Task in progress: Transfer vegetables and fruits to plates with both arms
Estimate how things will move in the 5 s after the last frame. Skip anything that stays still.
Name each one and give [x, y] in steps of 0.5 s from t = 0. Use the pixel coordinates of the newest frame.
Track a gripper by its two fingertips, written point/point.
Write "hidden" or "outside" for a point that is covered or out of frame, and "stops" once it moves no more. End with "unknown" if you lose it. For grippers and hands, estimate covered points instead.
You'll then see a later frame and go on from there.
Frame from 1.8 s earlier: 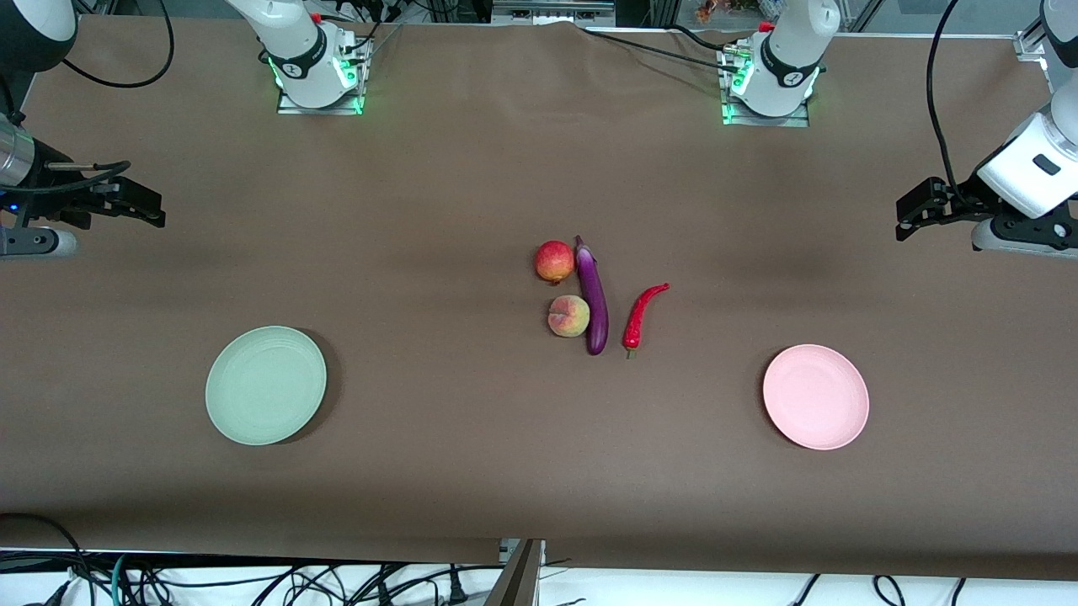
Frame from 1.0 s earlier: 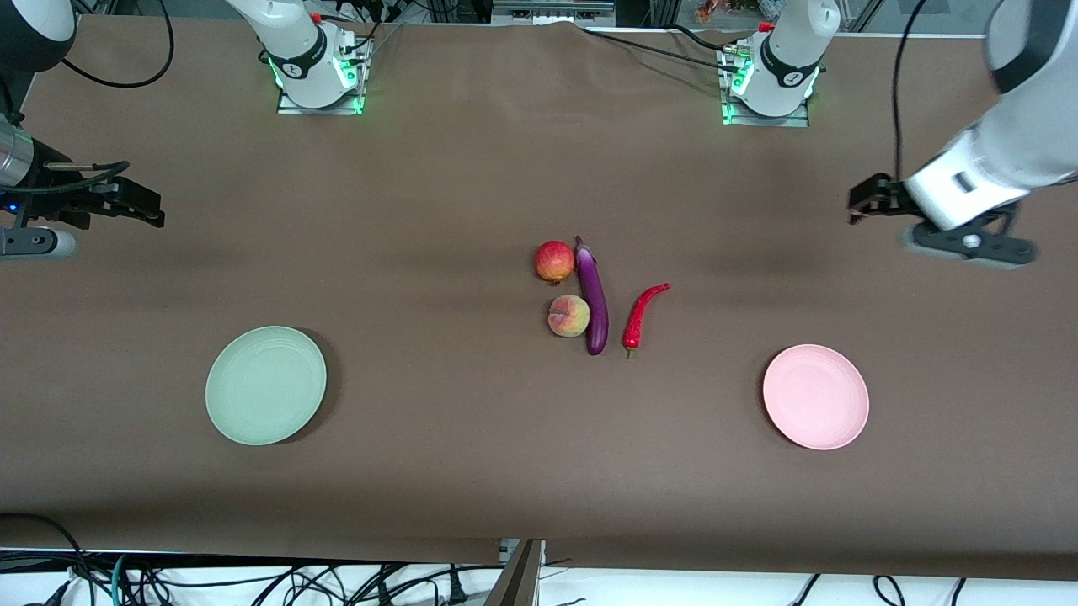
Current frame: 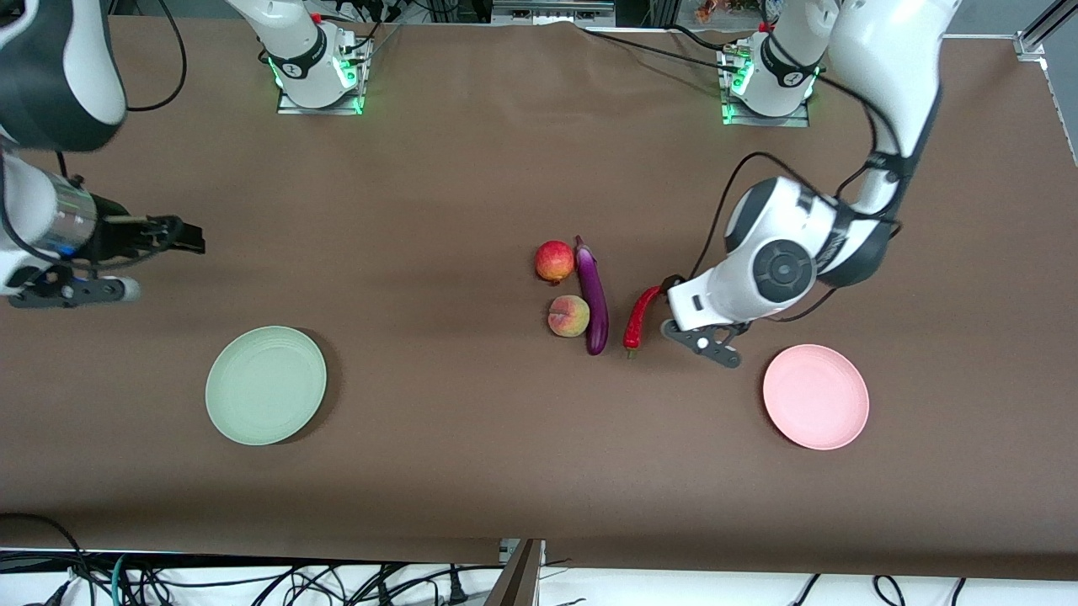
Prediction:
red pomegranate: [554, 261] [554, 261] [554, 261] [554, 261] [554, 261] [555, 261] [557, 261] [555, 265] [488, 292] [329, 339] [256, 360]
red chili pepper: [640, 315] hidden hidden hidden hidden hidden hidden hidden hidden [795, 377] [795, 377]
robot's left gripper: [671, 299]/[714, 321] [621, 308]/[661, 326] [622, 309]/[654, 324] [635, 315]/[644, 319] [702, 337]/[713, 340] [790, 364]/[802, 368] [795, 374]/[806, 378] [784, 375]/[808, 385] [773, 359]/[823, 379] [659, 291]/[707, 305] [572, 266]/[616, 275]
robot's right gripper: [137, 252]/[198, 248] [251, 291]/[296, 288] [391, 287]/[438, 289] [482, 271]/[527, 275] [510, 269]/[553, 274] [523, 268]/[565, 274] [529, 263]/[571, 269] [535, 266]/[571, 271] [488, 291]/[525, 297] [299, 349]/[338, 351] [237, 369]/[274, 368]

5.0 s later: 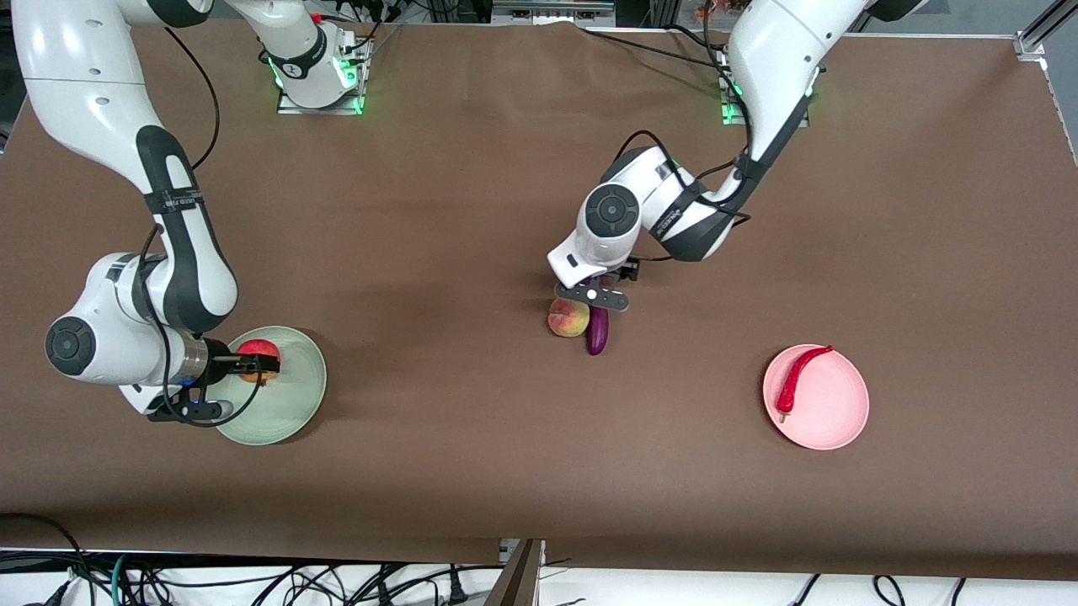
yellow-pink peach: [569, 315] [569, 315] [544, 315] [559, 308] [576, 302] [579, 303] [580, 303] [568, 320] [480, 349] [360, 359] [306, 361]
purple eggplant: [593, 298] [593, 298] [620, 295] [720, 323] [811, 353] [828, 377] [828, 385] [834, 387] stops
robot's left gripper: [573, 266]/[616, 275] [571, 281]/[606, 287] [608, 282]/[625, 283] [697, 296]/[716, 297] [814, 337]/[835, 342] [836, 367]/[856, 375] [825, 374]/[844, 381] [812, 371]/[847, 384] [826, 359]/[886, 371] [890, 297]/[962, 302] [896, 229]/[969, 232]
robot's right gripper: [238, 369]/[274, 368] [227, 383]/[270, 381] [305, 380]/[351, 384] [473, 332]/[516, 345] [545, 297]/[586, 310] [555, 289]/[596, 301] [562, 290]/[602, 300] [560, 301]/[593, 311] [468, 334]/[506, 341] [326, 352]/[366, 351] [259, 348]/[296, 344]

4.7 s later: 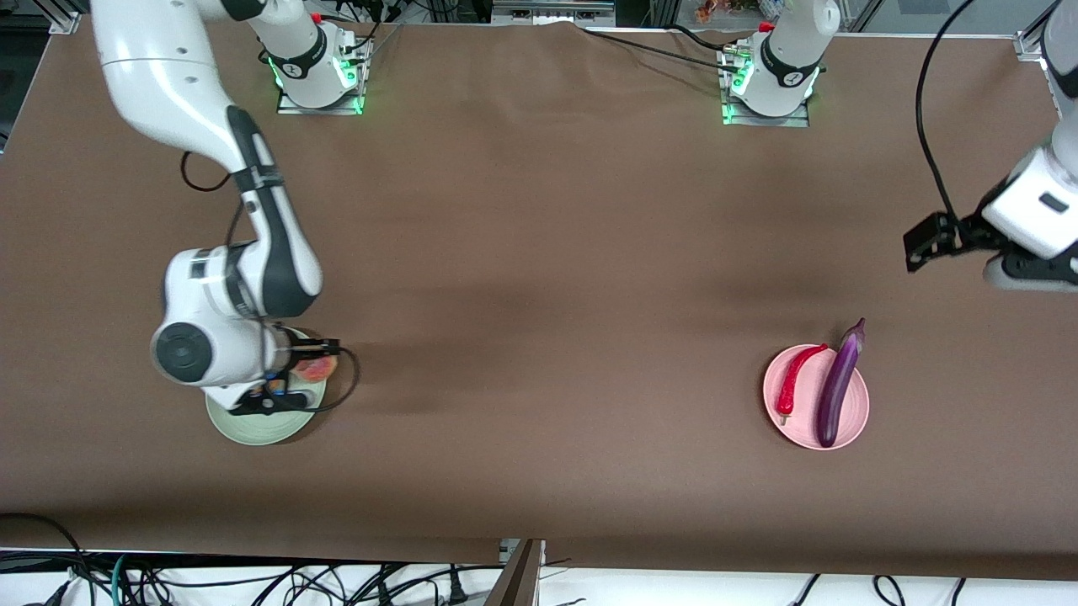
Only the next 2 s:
yellow-pink peach: [313, 359] [302, 362] [290, 365] stops
robot's left gripper: [908, 266]/[983, 269] [886, 228]/[957, 231] stops
robot's right gripper: [289, 352]/[328, 349] [262, 348]/[299, 344] [243, 364]/[291, 359] [183, 328]/[239, 321] [117, 246]/[180, 240]

